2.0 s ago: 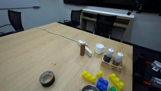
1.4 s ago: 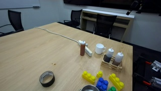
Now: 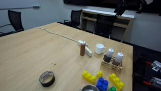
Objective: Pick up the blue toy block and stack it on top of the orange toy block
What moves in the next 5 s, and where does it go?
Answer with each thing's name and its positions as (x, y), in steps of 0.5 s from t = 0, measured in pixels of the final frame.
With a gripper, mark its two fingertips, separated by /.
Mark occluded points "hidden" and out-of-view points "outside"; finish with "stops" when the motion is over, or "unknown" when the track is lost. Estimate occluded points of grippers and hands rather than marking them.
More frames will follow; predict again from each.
gripper: (115, 12)/(115, 18) (110, 20)/(113, 27) (109, 22)/(112, 29) (109, 24)/(112, 31) (107, 33)/(113, 41) (107, 33)/(113, 41) (106, 40)/(114, 47) (103, 48)/(113, 56) (102, 48)/(112, 56) (102, 52)/(113, 60) (103, 62)/(112, 73)

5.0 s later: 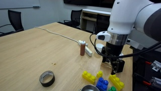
blue toy block: (102, 84) (102, 84) (102, 84) (102, 84) (102, 84) (102, 84) (102, 84) (100, 81) (97, 77) (95, 73) (89, 68)
yellow three-stud toy block: (89, 77) (89, 77) (89, 77) (89, 77) (89, 77) (89, 77) (89, 77) (88, 77) (86, 76) (84, 75) (84, 75)
gripper: (103, 62)/(112, 73) (103, 64)/(111, 75) (107, 68)/(111, 80) (107, 71)/(110, 84) (107, 72)/(108, 85) (107, 76)/(106, 90) (107, 81)/outside (105, 81)/outside (103, 82)/outside (99, 70)/(96, 78) (95, 66)/(92, 74)

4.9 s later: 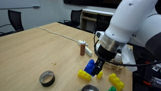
blue toy block: (91, 68) (79, 71) (68, 76) (62, 83) (59, 88) (60, 89) hidden hidden hidden hidden hidden
gripper: (96, 66)/(93, 74) (85, 68)/(82, 77) (74, 71)/(71, 82) (69, 79)/(66, 90) (64, 85)/outside (65, 85)/outside (65, 87)/outside (65, 89)/outside outside stops

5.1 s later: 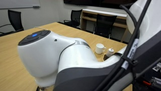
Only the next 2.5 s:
gripper: outside outside outside outside outside (62, 84)/outside

